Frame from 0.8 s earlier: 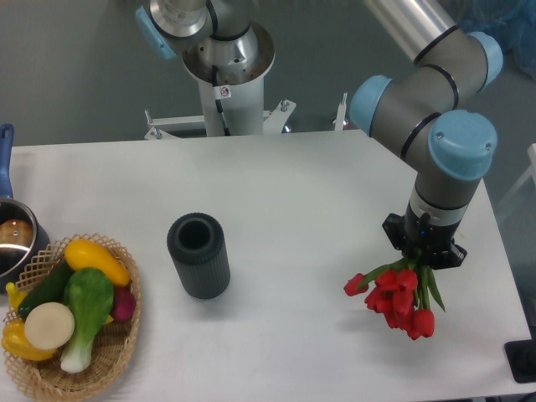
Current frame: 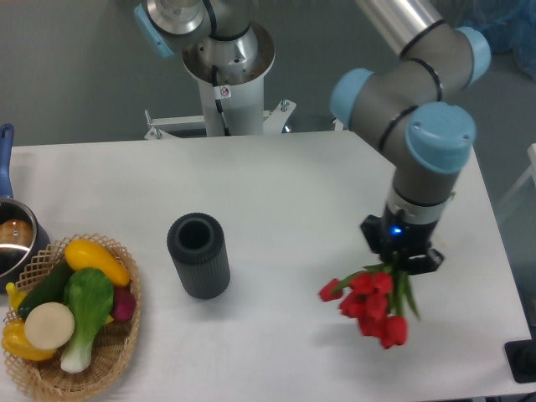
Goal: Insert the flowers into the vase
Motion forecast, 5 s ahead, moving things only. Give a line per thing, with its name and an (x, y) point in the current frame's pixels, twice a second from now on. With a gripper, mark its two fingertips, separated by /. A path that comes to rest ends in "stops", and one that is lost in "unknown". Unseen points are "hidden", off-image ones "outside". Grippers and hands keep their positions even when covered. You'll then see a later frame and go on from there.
bouquet of red tulips: (374, 300) (298, 291) (221, 283) (210, 266) (179, 228) (157, 204) (152, 202) (153, 209) (157, 220) (160, 228) (168, 220)
gripper: (398, 269)/(398, 269) (292, 275)/(292, 275) (241, 269)/(241, 269) (235, 264)/(235, 264) (196, 229)/(196, 229) (172, 200)/(172, 200) (171, 206)/(171, 206) (169, 211)/(168, 211) (174, 224)/(172, 221) (176, 233)/(172, 227) (193, 242)/(171, 214)

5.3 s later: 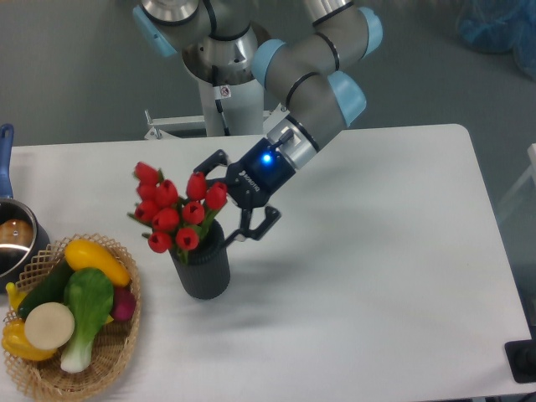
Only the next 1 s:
bouquet of red tulips: (178, 213) (170, 199) (170, 200)
orange fruit: hidden (43, 389) (40, 374)
gripper: (222, 247)/(188, 207) (287, 225)/(246, 195) (373, 217)/(323, 195)

